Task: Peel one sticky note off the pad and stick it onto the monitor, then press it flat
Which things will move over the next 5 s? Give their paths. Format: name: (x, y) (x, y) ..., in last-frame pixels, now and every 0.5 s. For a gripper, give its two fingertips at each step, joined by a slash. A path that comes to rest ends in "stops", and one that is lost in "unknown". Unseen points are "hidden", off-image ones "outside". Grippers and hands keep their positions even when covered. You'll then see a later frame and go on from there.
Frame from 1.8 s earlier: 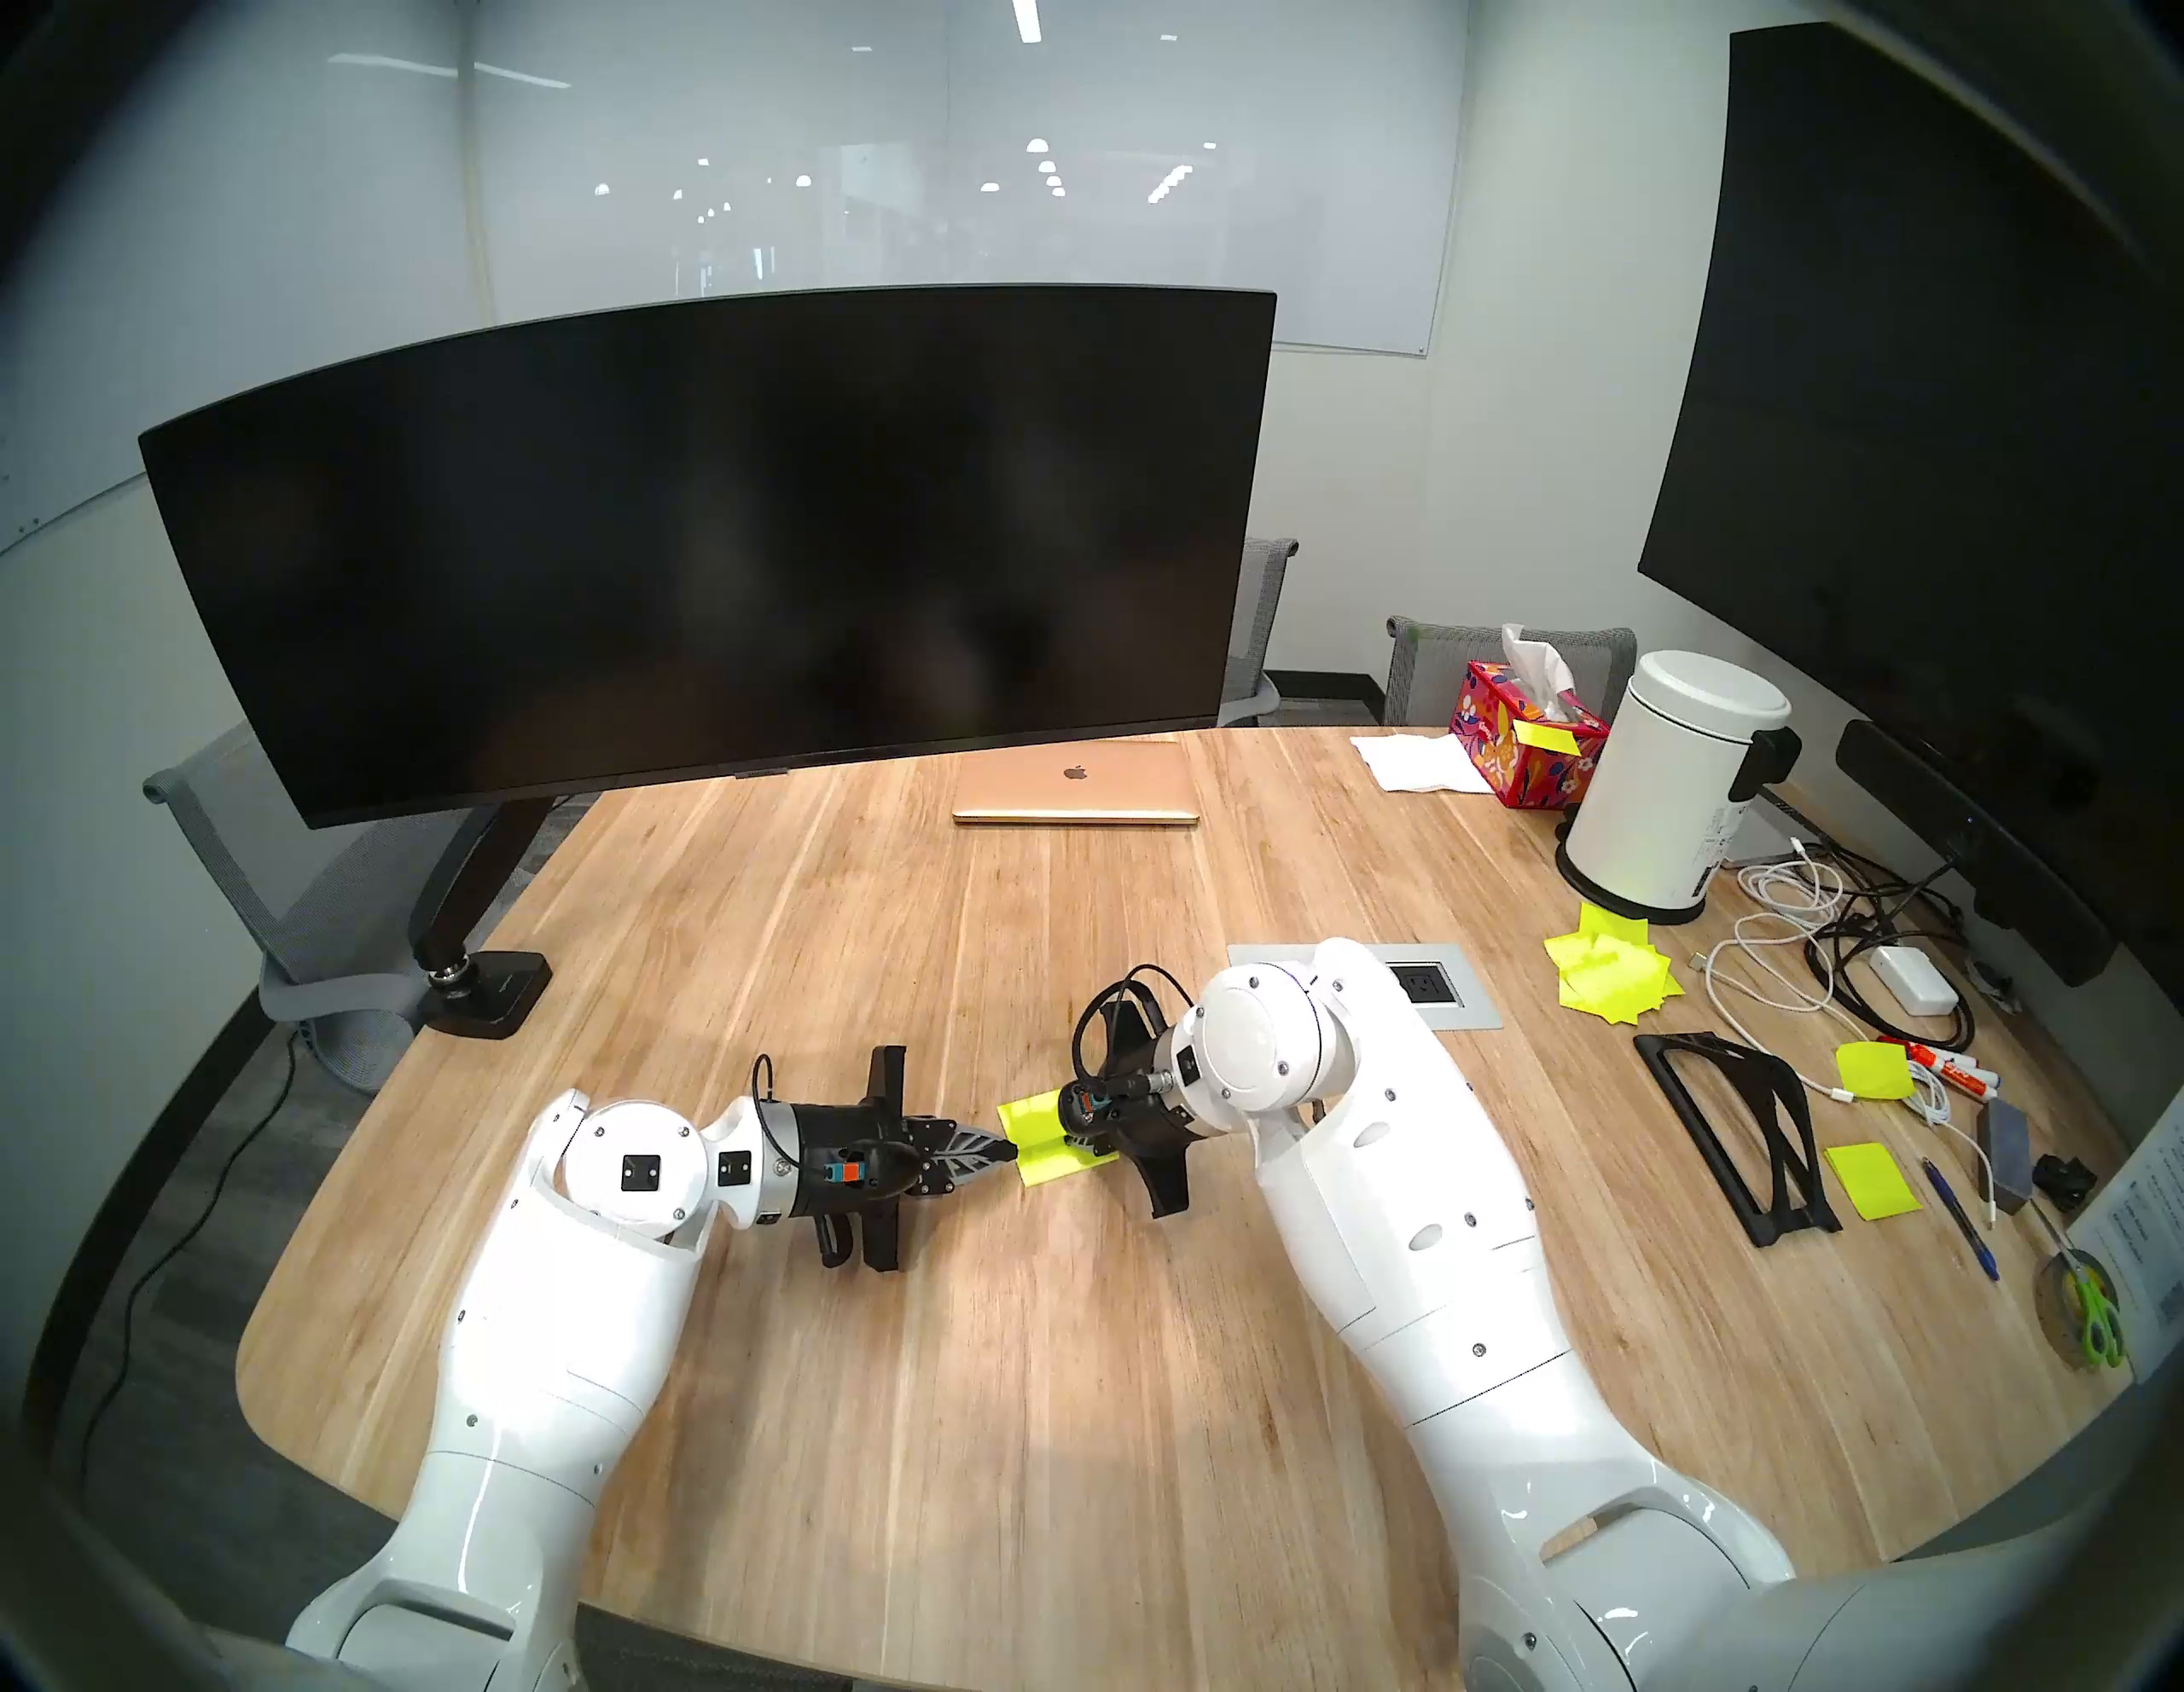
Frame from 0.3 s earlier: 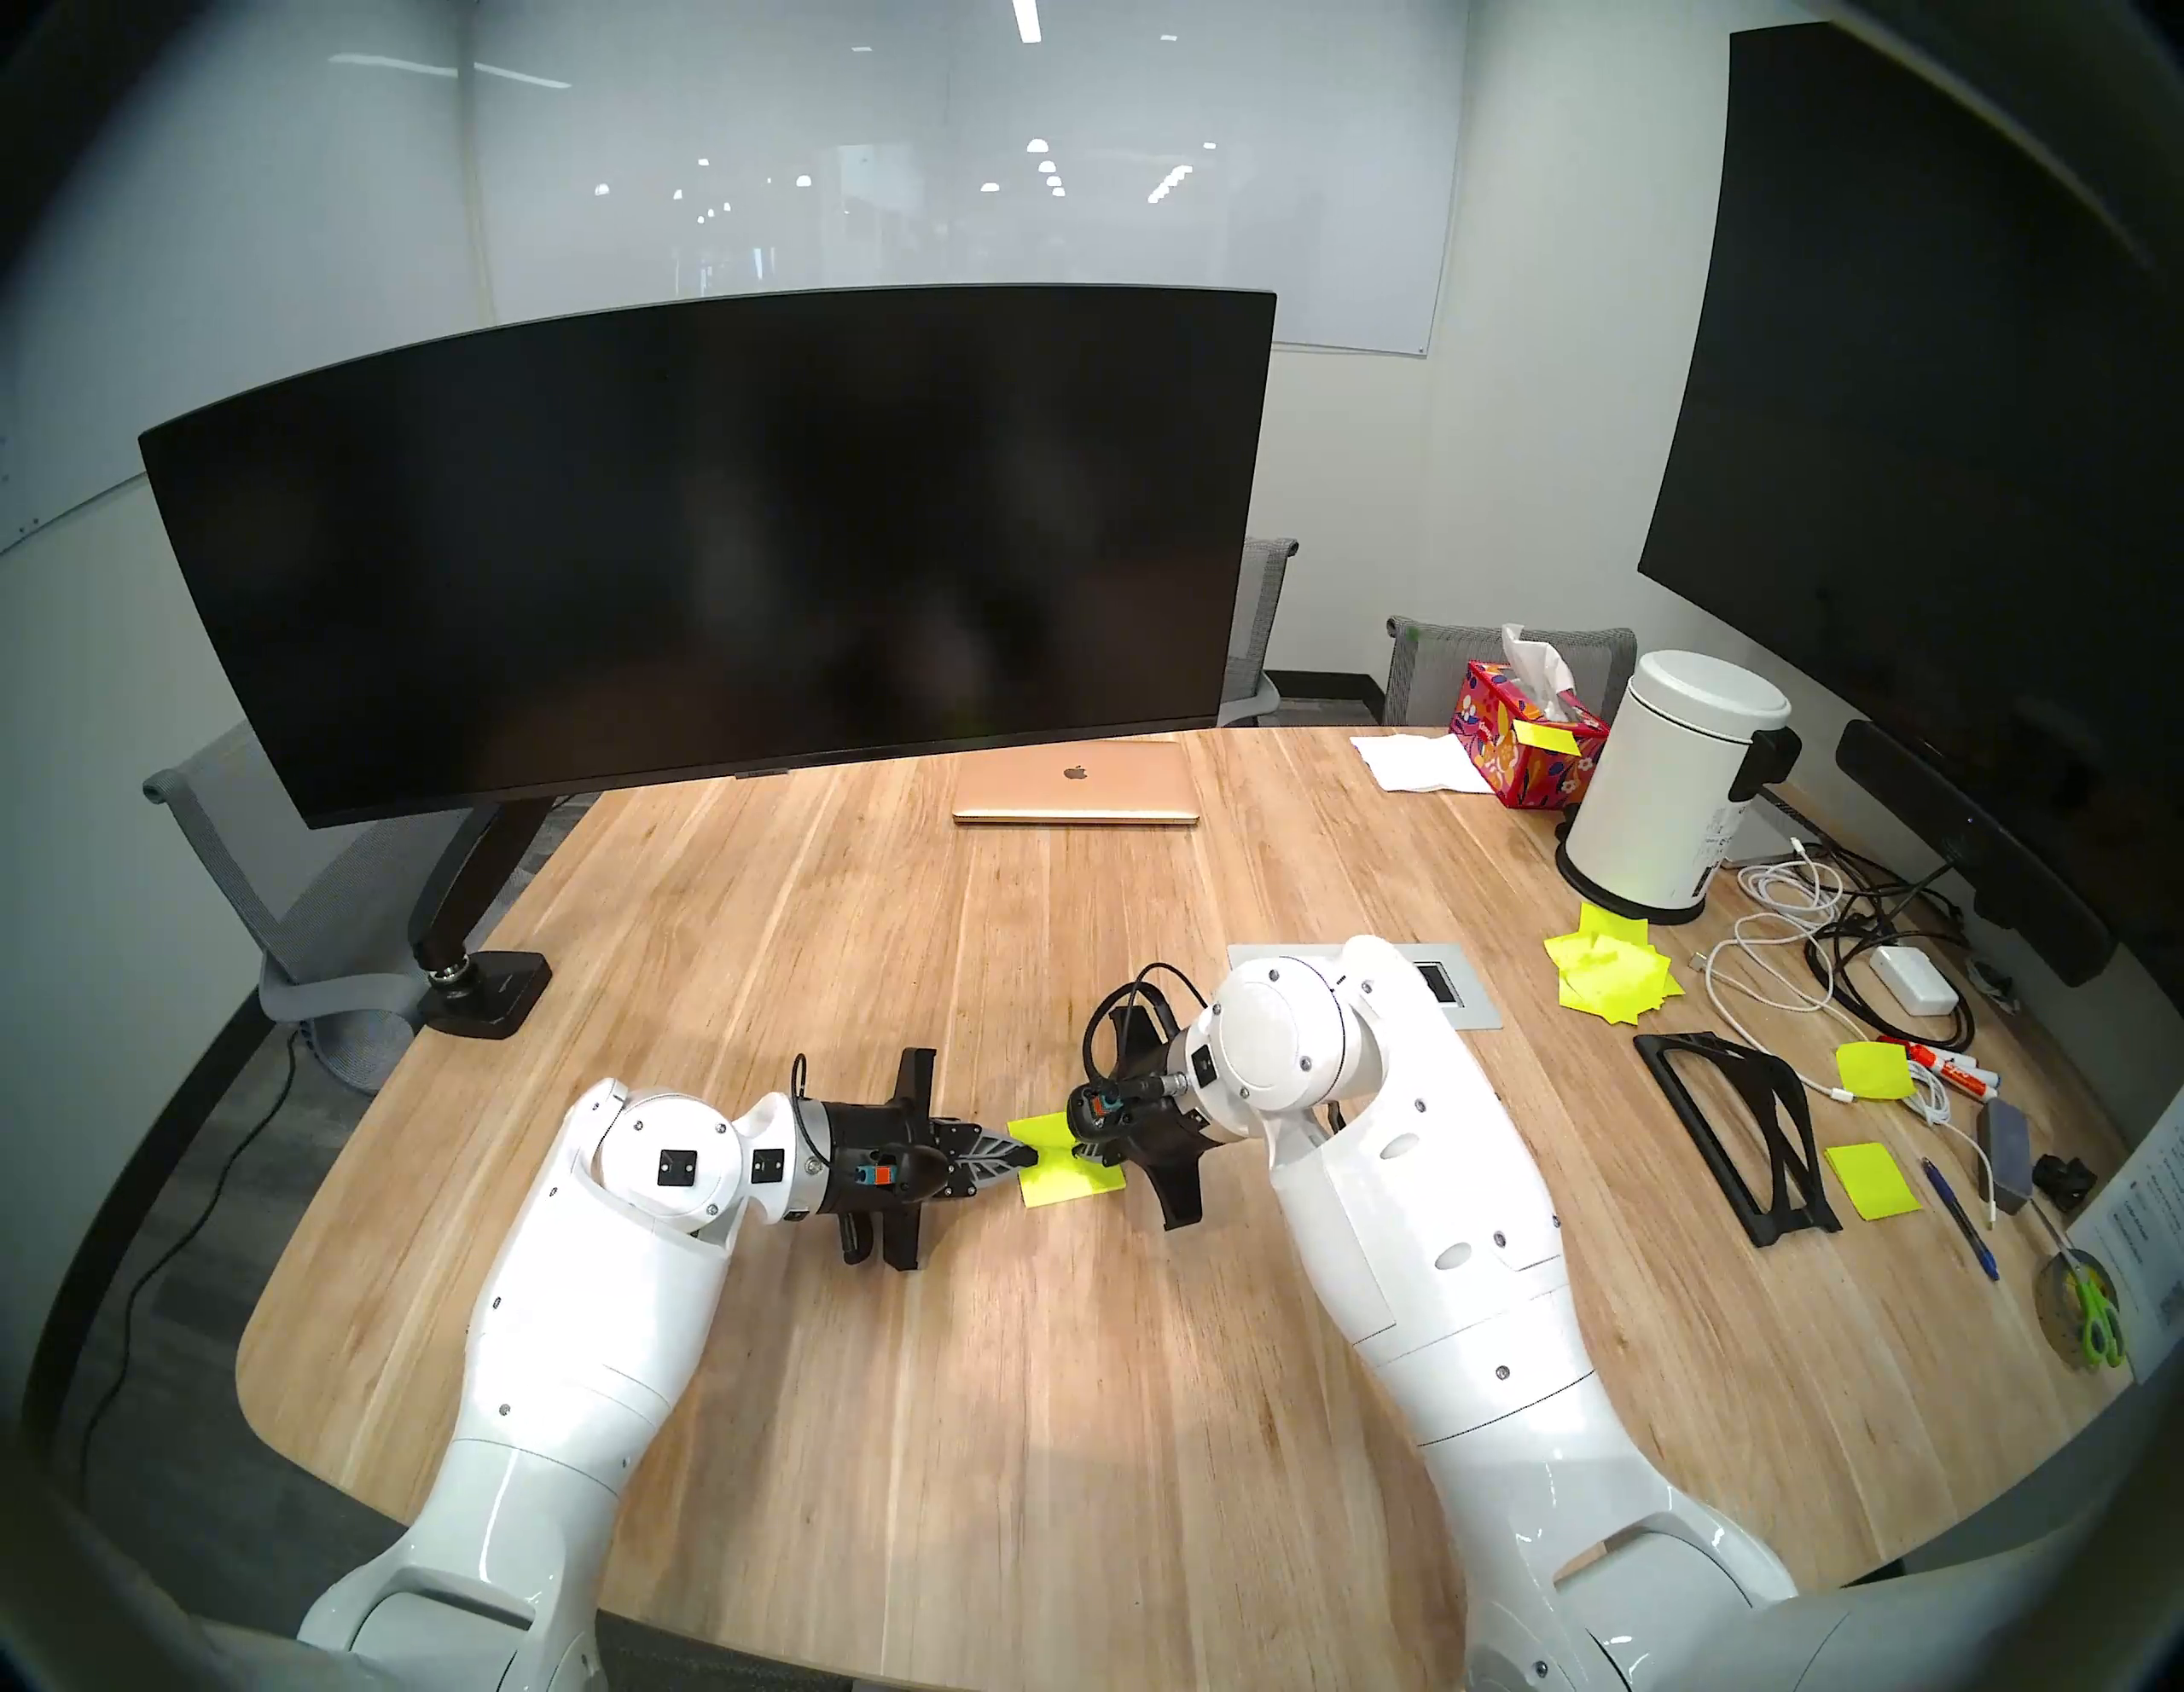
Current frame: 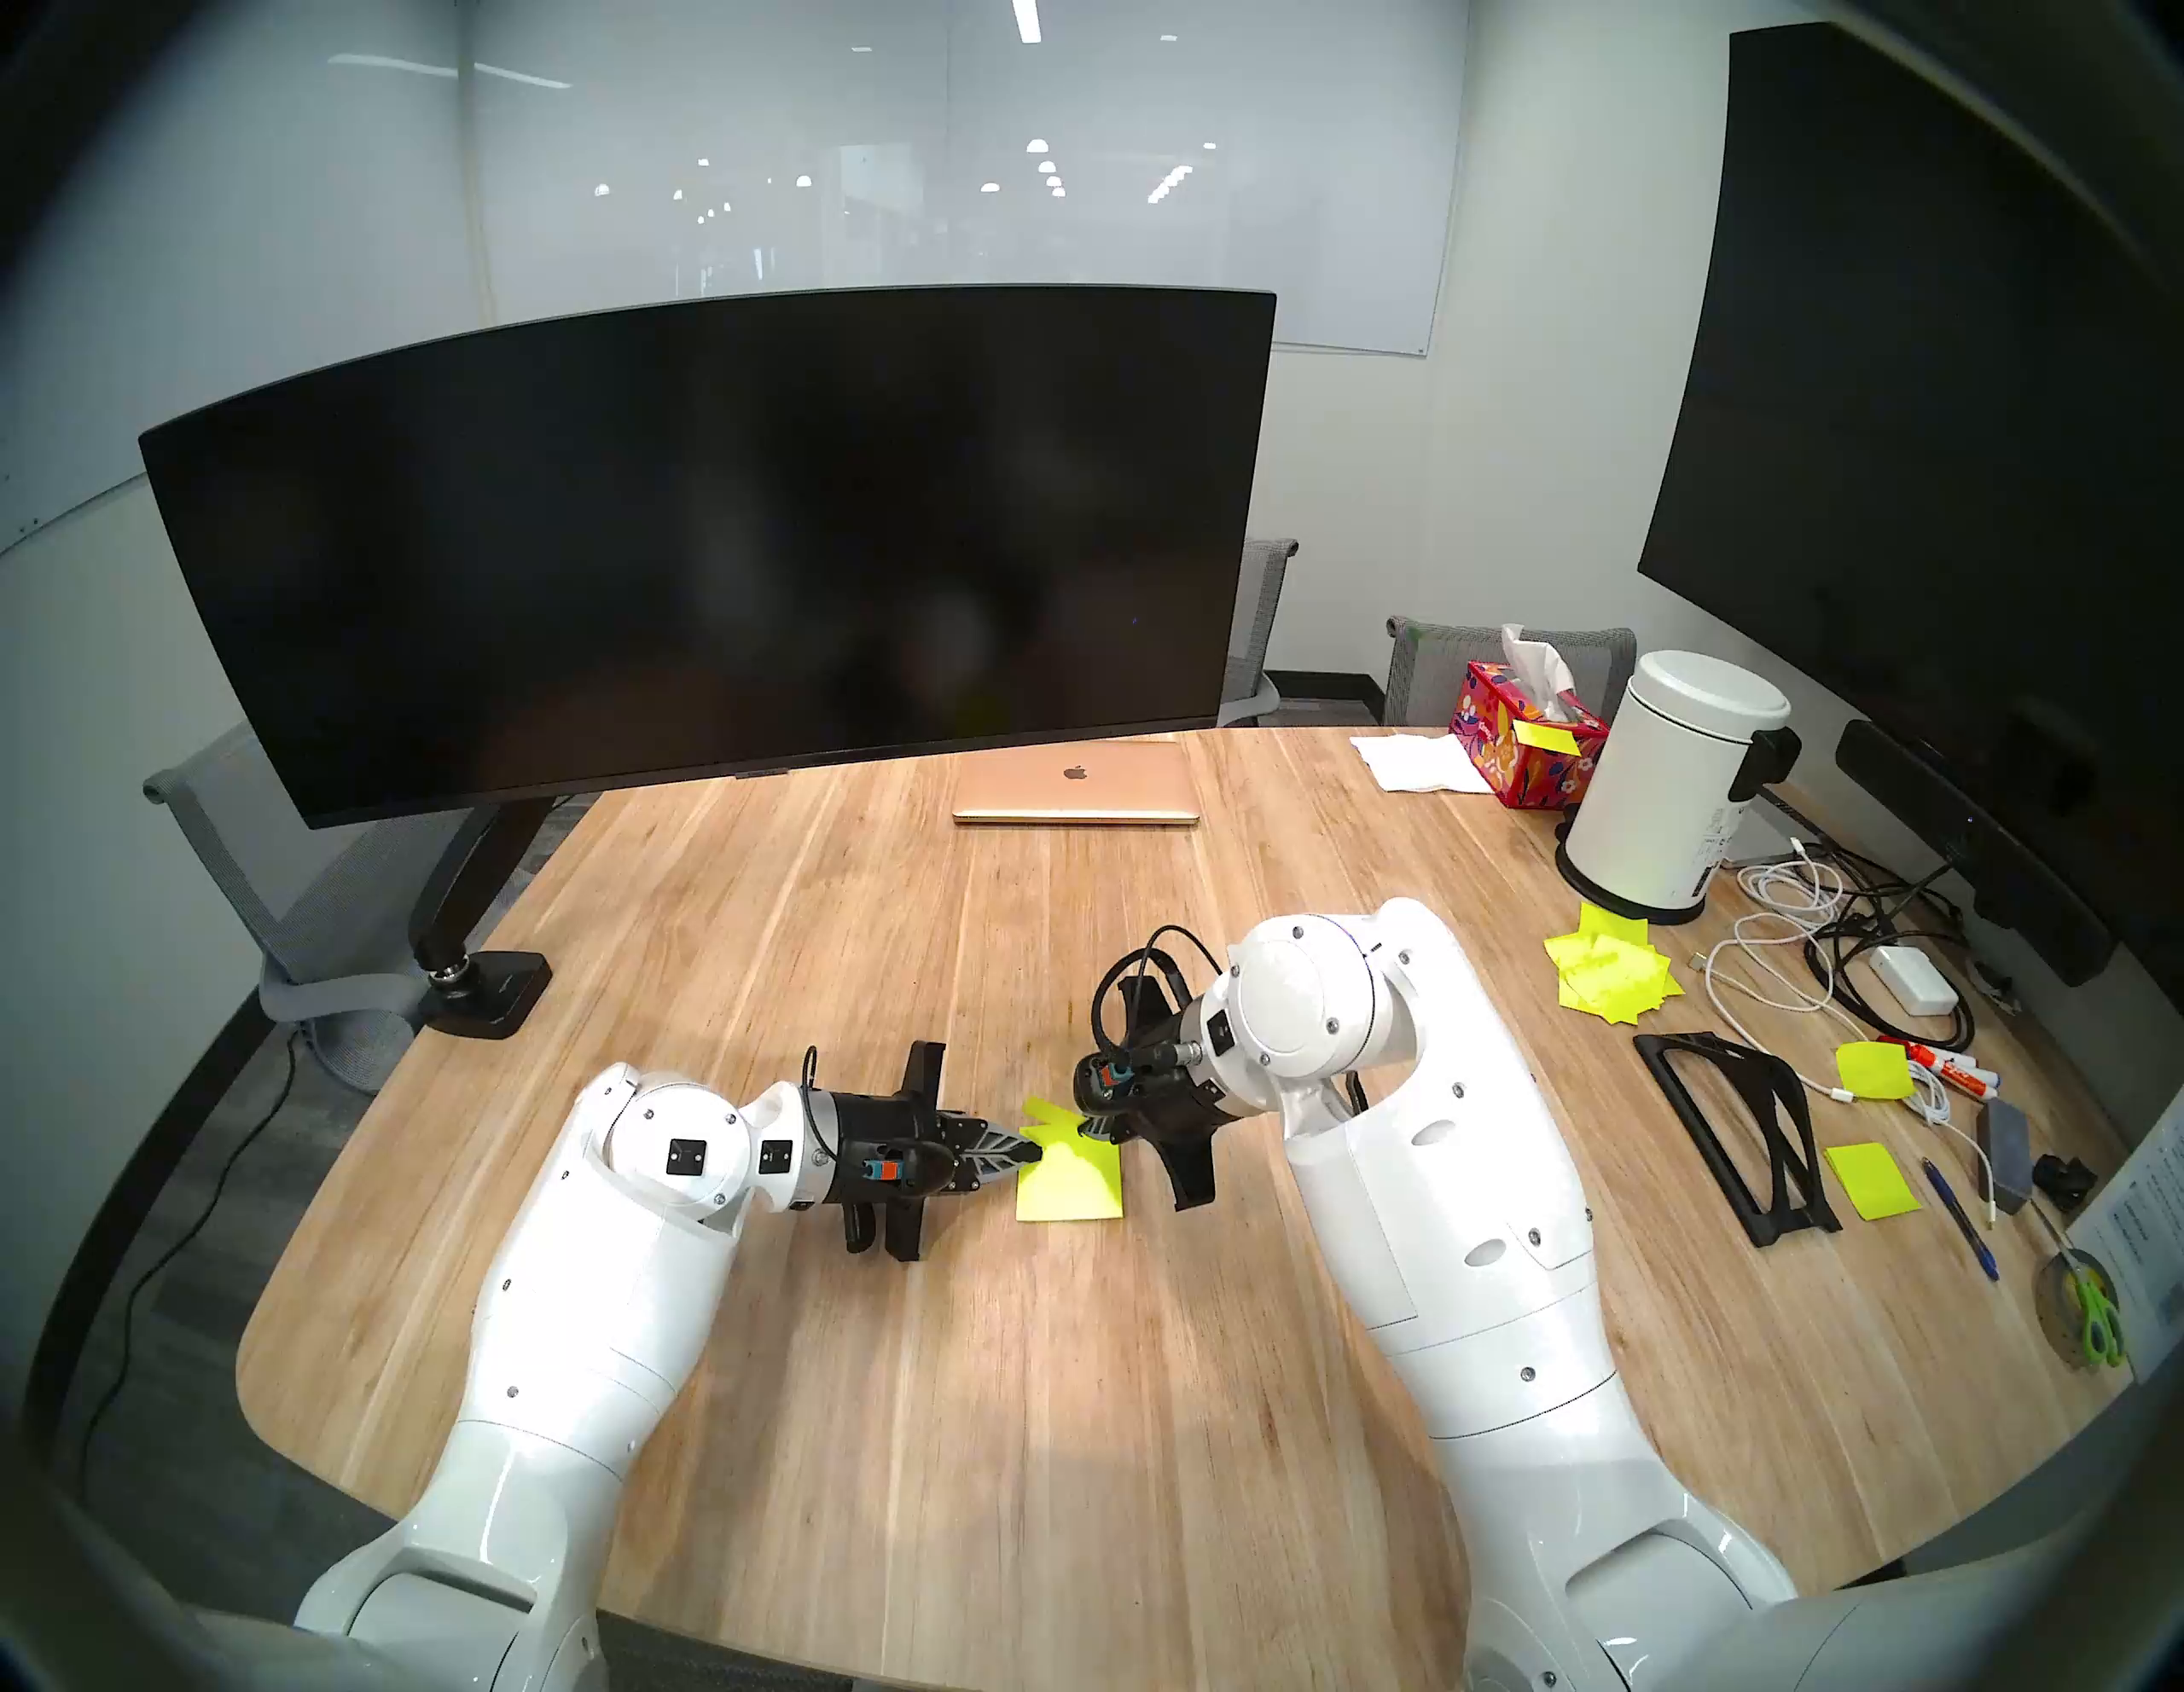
yellow sticky note: (1068, 1139) (1082, 1143) (1089, 1116) (1090, 1116) (1092, 1116) (1089, 1112) (1085, 1108) (1078, 1104) (1064, 1096) (1062, 1085) (1069, 1062)
robot's right gripper: (1087, 1120)/(1088, 1124) (1102, 1116)/(1102, 1120) (1112, 1093)/(1113, 1097) (1112, 1097)/(1113, 1100) (1112, 1097)/(1112, 1101) (1106, 1054)/(1106, 1058) (1112, 1061)/(1113, 1065) (1099, 1077)/(1100, 1081) (1084, 1081)/(1084, 1085) (1089, 1073)/(1089, 1077) (1091, 1063)/(1091, 1067)

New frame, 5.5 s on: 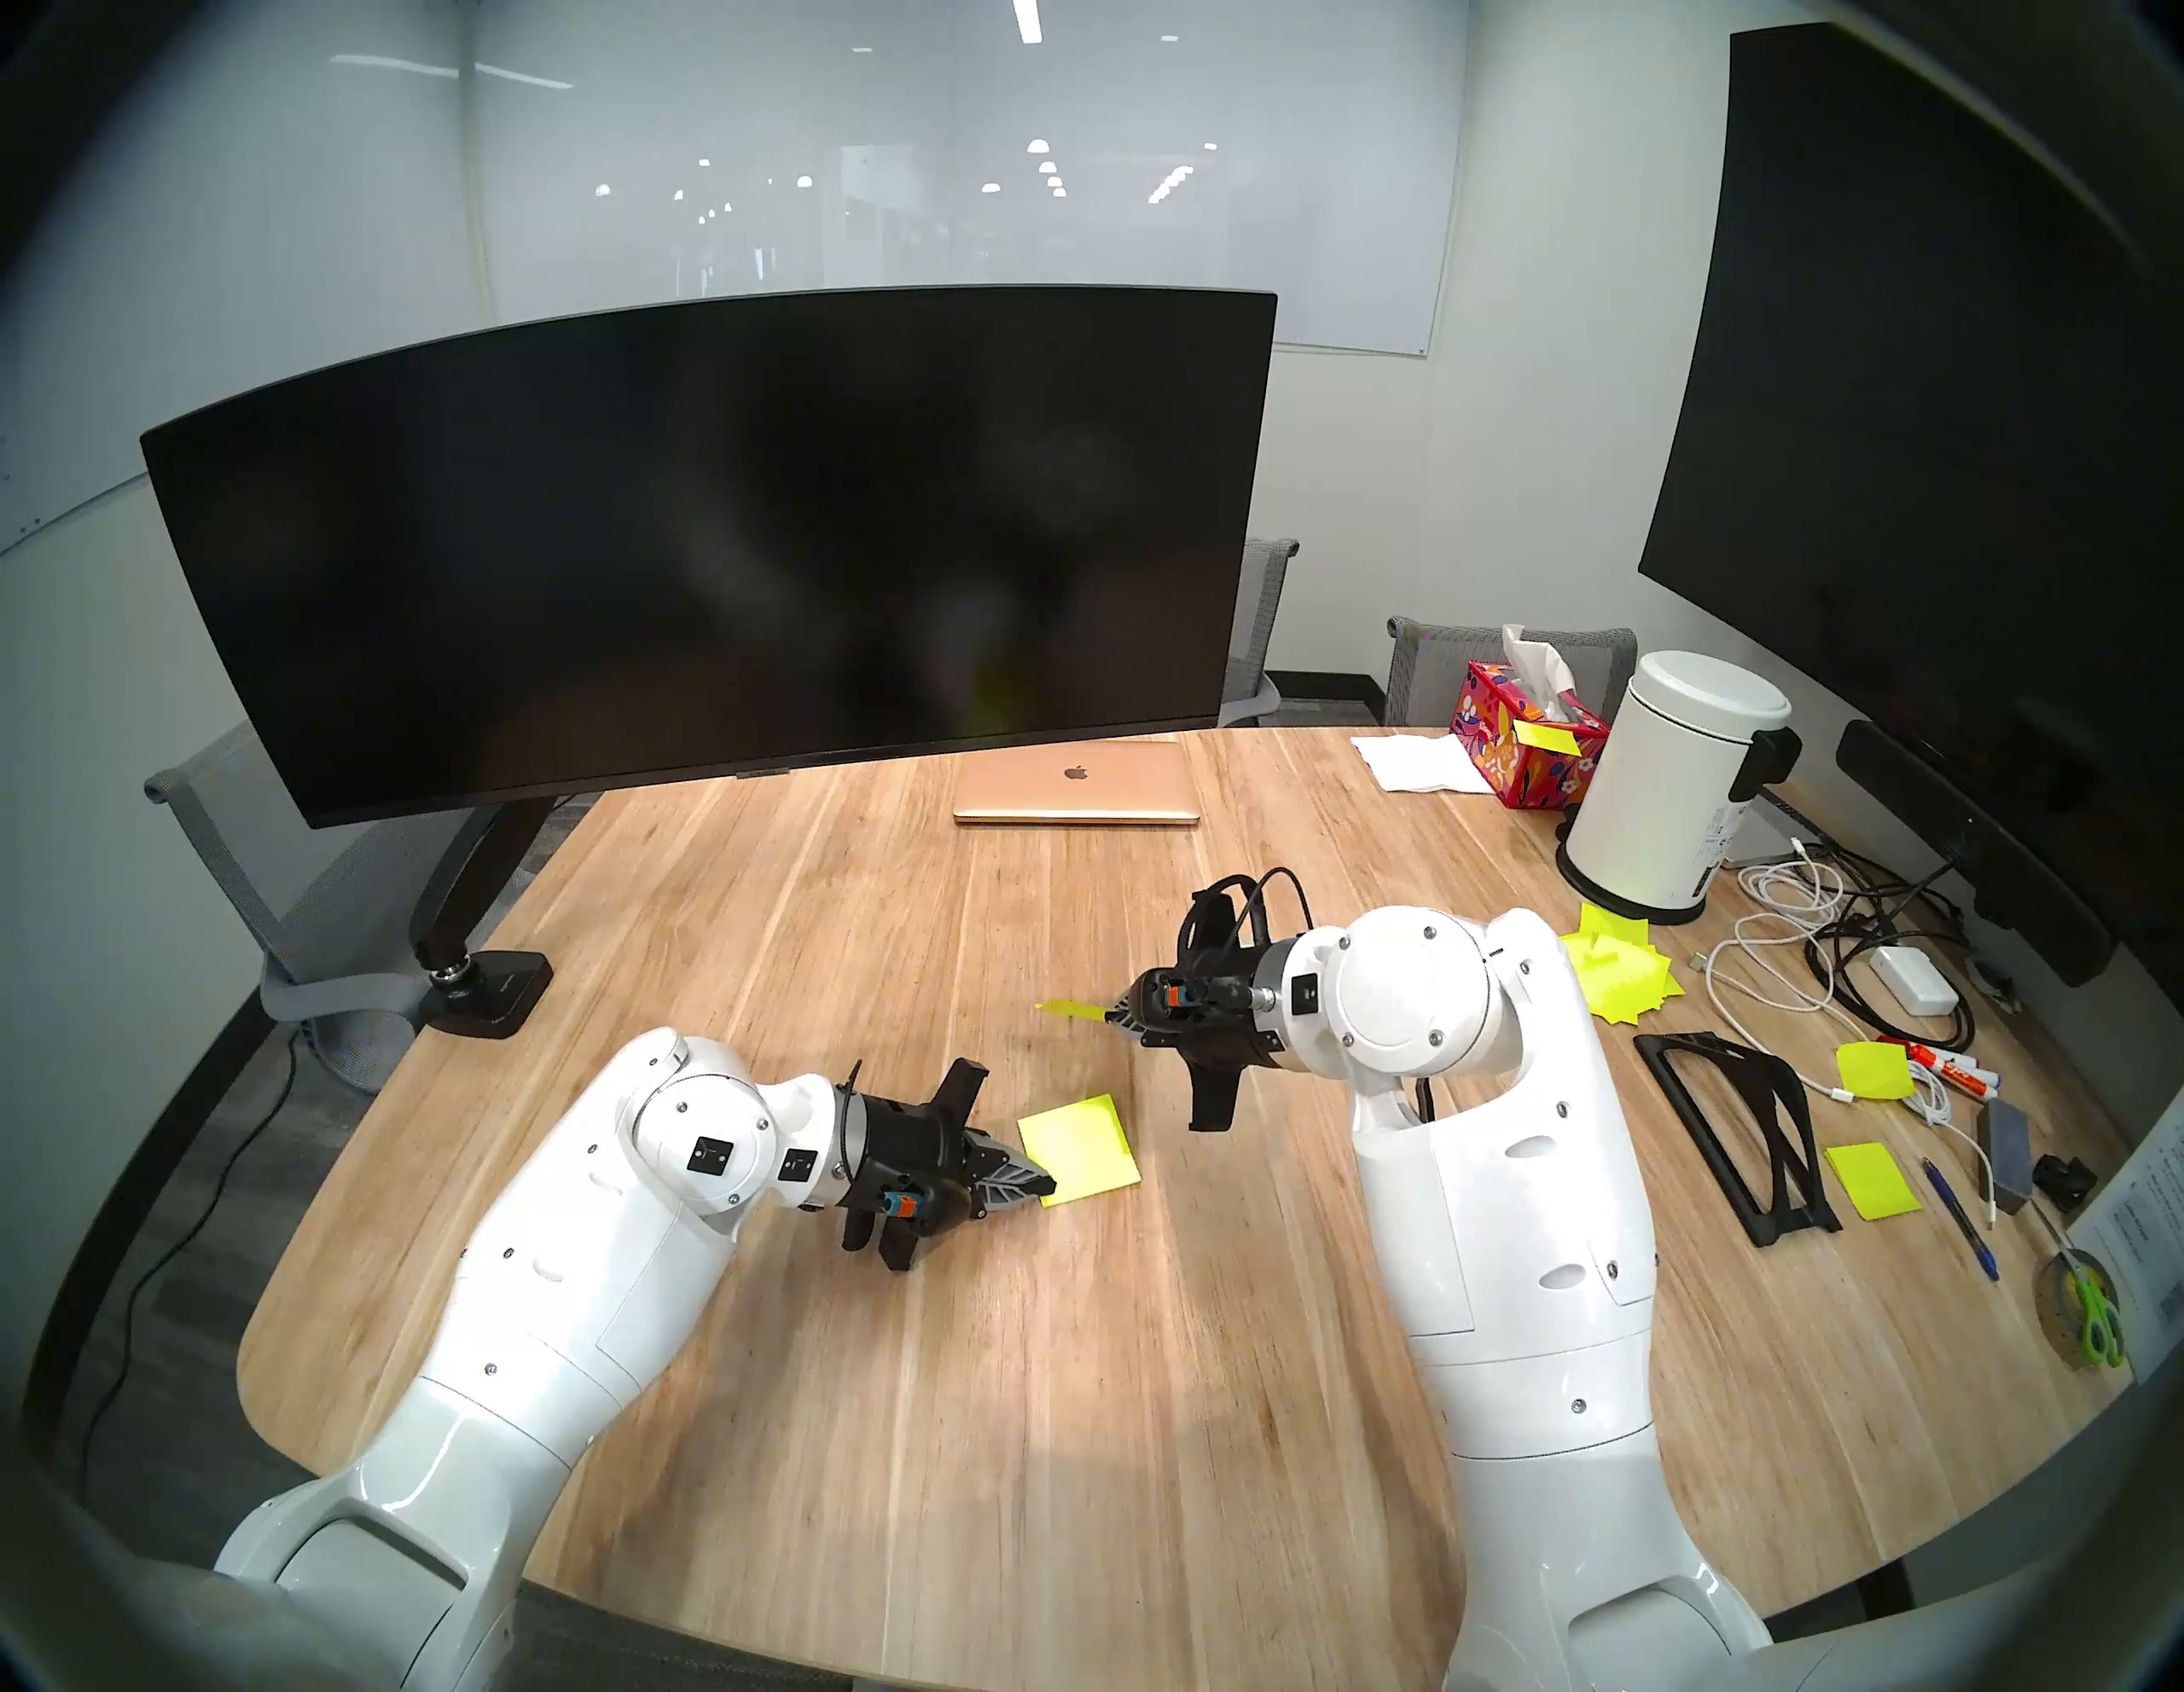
yellow sticky note: (1089, 1013) (1082, 1013) (1061, 1027) (1067, 1004) (1071, 999) (1074, 993) (1079, 976) (1084, 959) (1068, 914) (1051, 901) (1027, 846)
robot's left gripper: (1049, 1182)/(1048, 1186) (1022, 1141)/(1022, 1144) (849, 1017)/(876, 1112) (830, 1040)/(864, 1135) (829, 1042)/(864, 1136) (834, 1016)/(876, 1109) (824, 959)/(882, 1051) stops
robot's right gripper: (1116, 1007)/(1116, 1011) (1115, 1015)/(1115, 1019) (1100, 1025)/(1100, 1029) (1100, 1004)/(1100, 1008) (1105, 1007)/(1105, 1011) (1105, 999)/(1105, 1003) (1118, 992)/(1118, 996) (1110, 965)/(1110, 970) (1089, 917)/(1089, 920) (1068, 902)/(1068, 906) (1046, 847)/(1046, 851)

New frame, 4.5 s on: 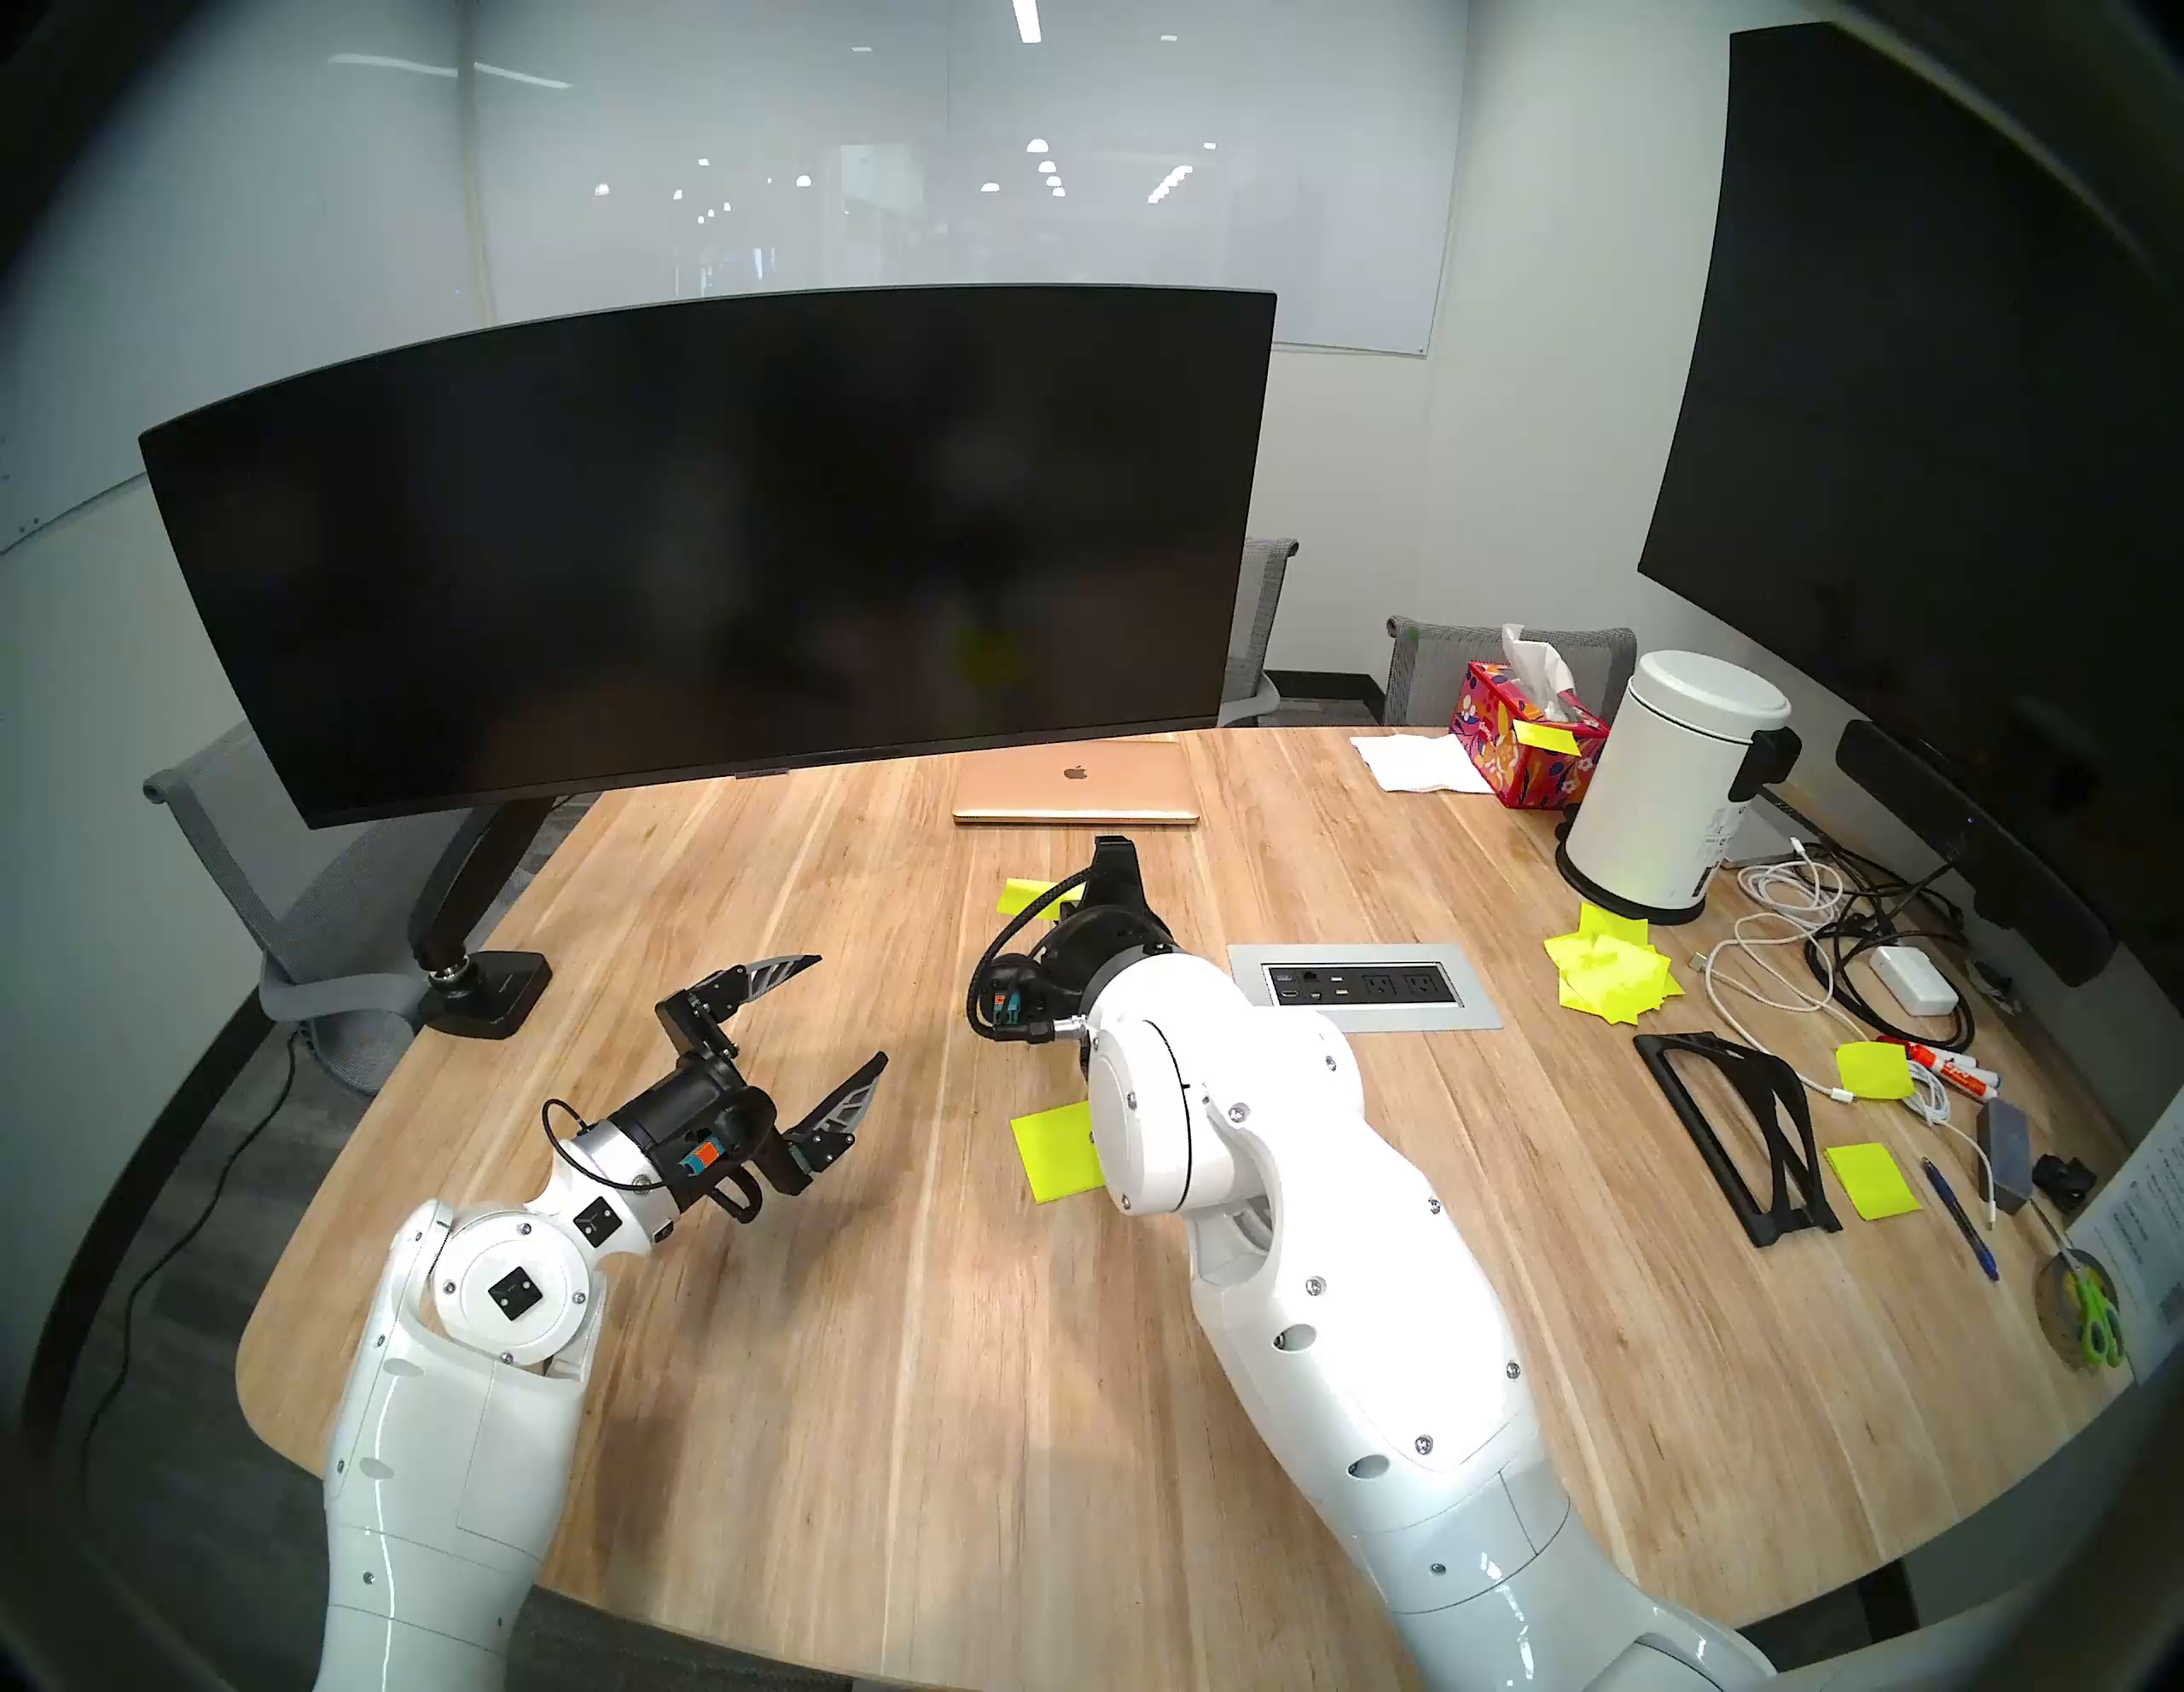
yellow sticky note: (1051, 901) (1027, 846) (1036, 795) (1044, 744) (1054, 688) (1058, 651) (1057, 634) (1056, 621) (1050, 611) stops
robot's right gripper: (1068, 902)/(1068, 906) (1046, 847)/(1046, 851) (1055, 790)/(1055, 794) (1067, 732)/(1067, 736) (1065, 690)/(1065, 694) (1079, 648)/(1080, 652) (1072, 642)/(1073, 645) (1079, 627)/(1079, 630) (1067, 612)/(1067, 616) stops

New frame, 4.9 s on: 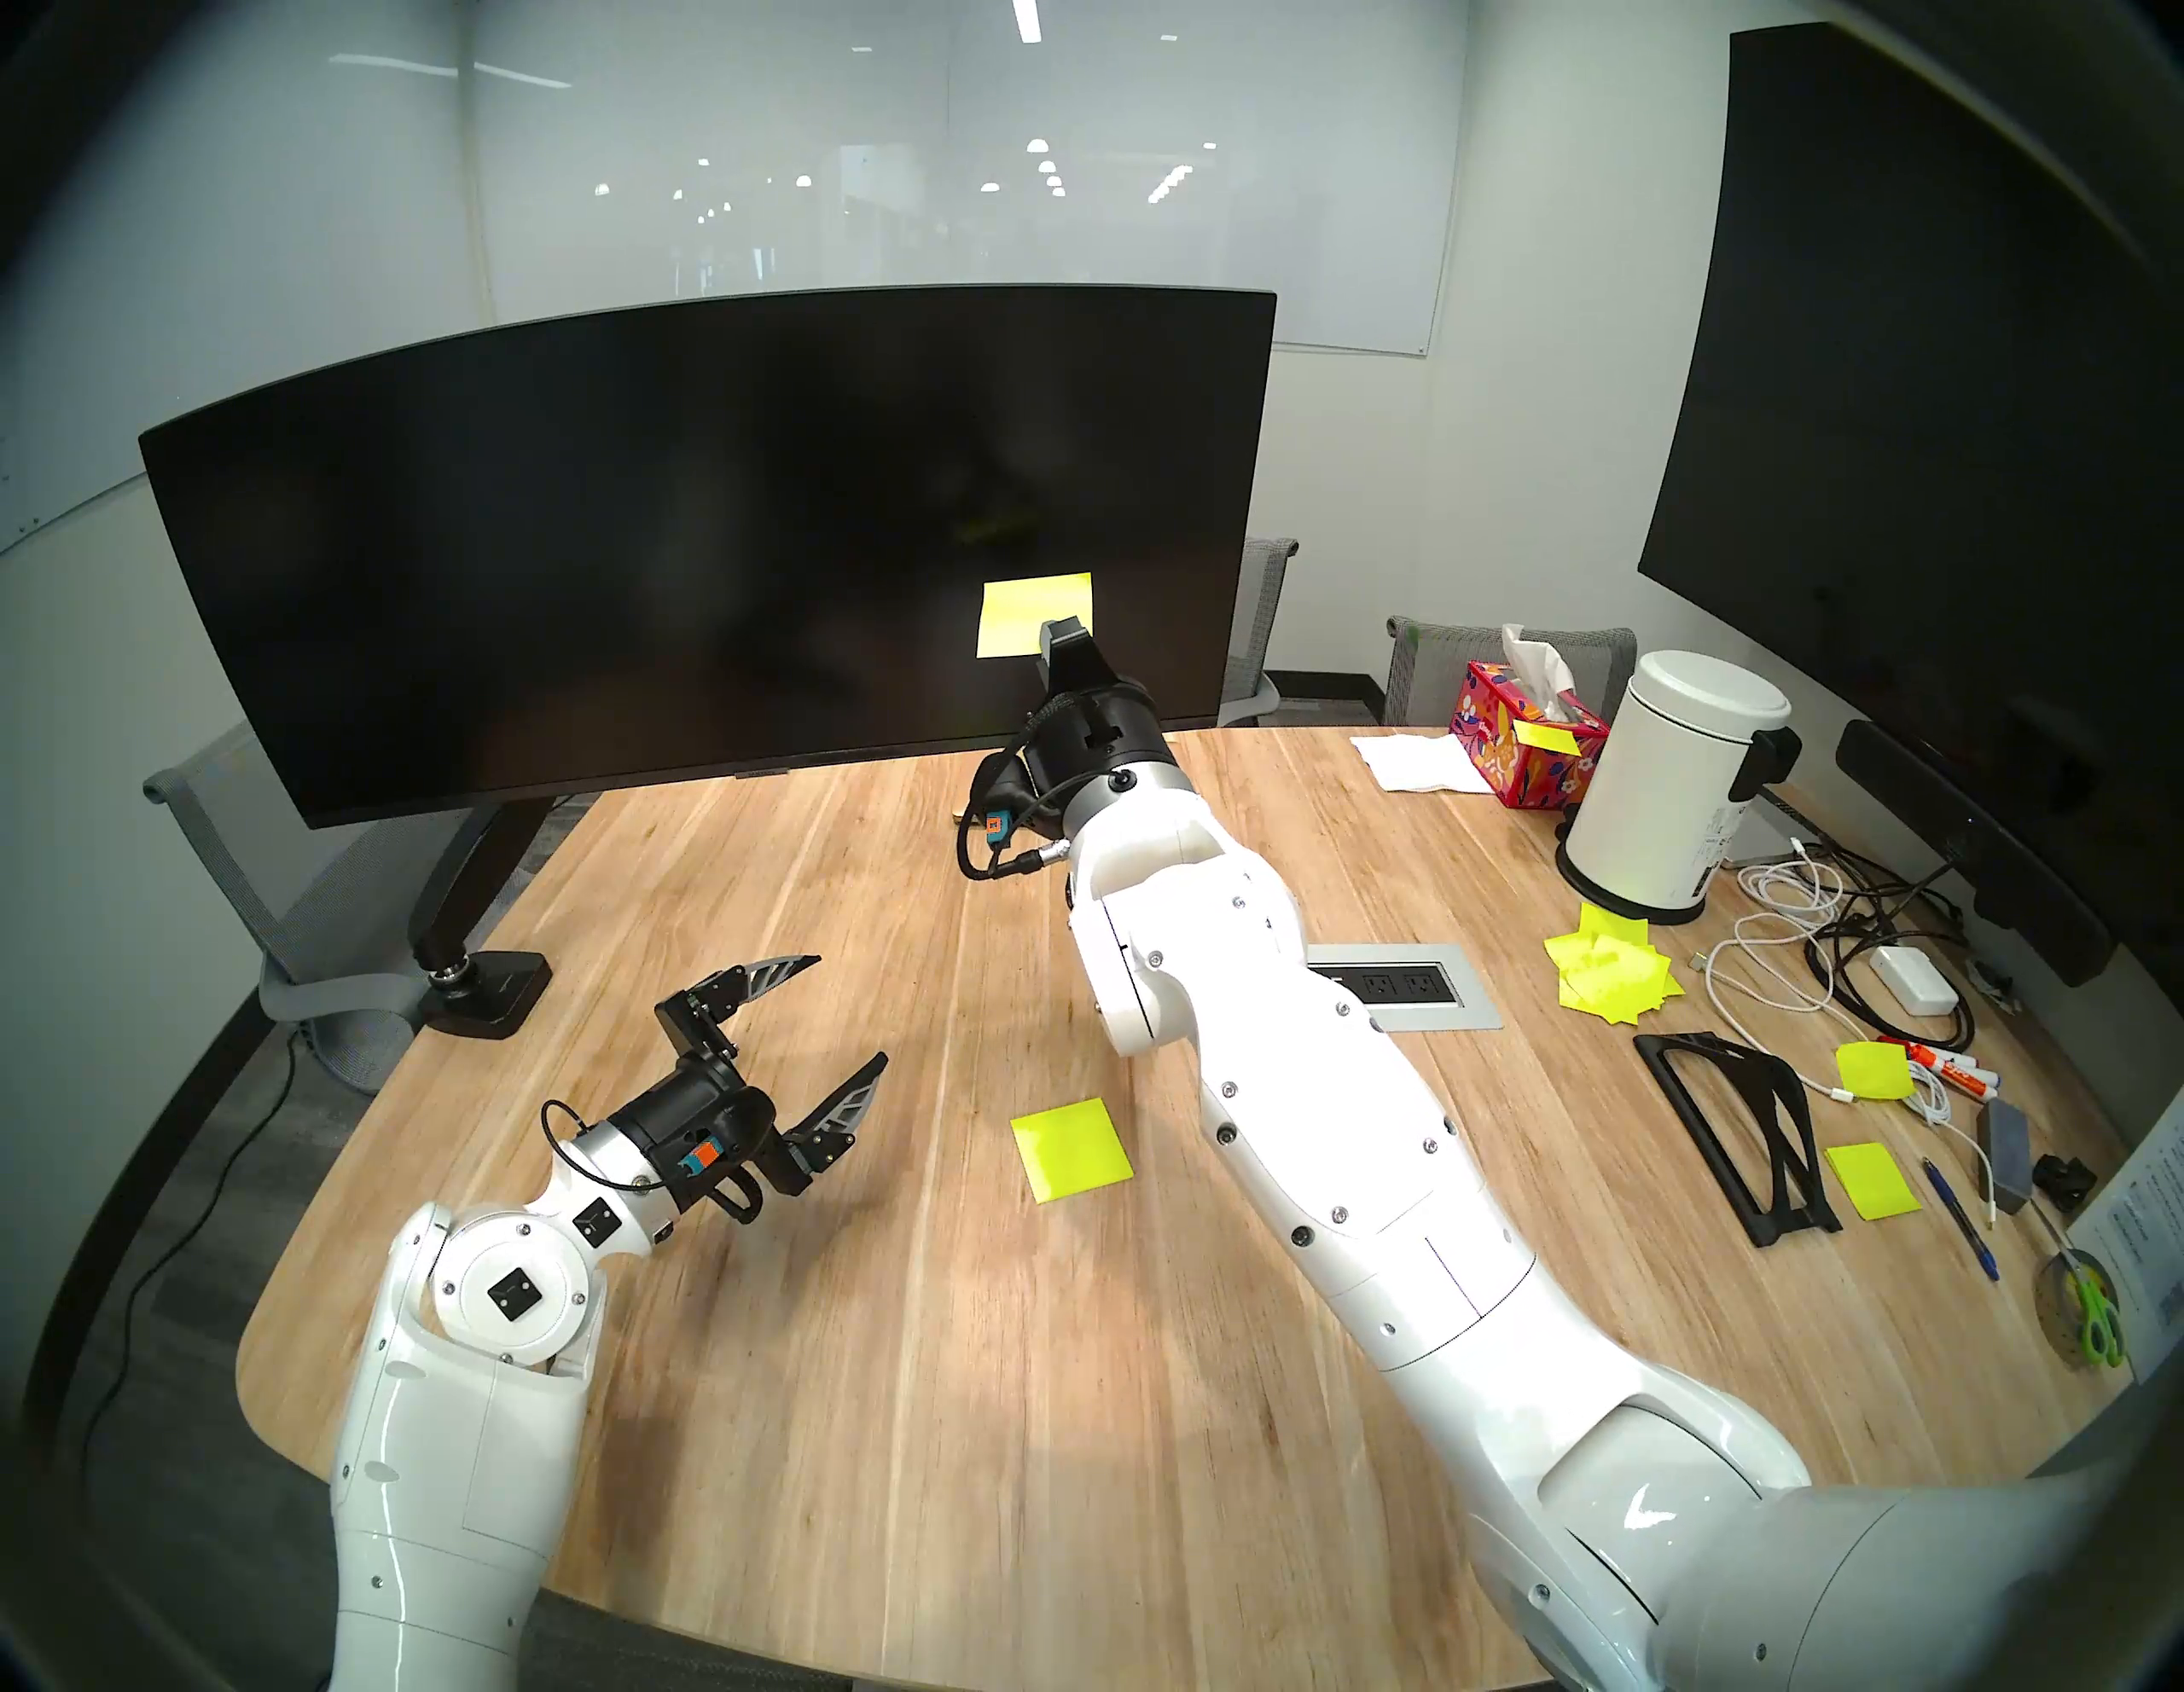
robot's right gripper: (1052, 615)/(1053, 618) (1046, 610)/(1047, 613) (1035, 588)/(1036, 592) (1032, 585)/(1033, 588) (1027, 576)/(1028, 579) (1028, 590)/(1029, 593) (1027, 594)/(1028, 597) (1028, 600)/(1028, 604) (1028, 606)/(1028, 610) (1018, 574)/(1034, 675) (1038, 623)/(1050, 727)

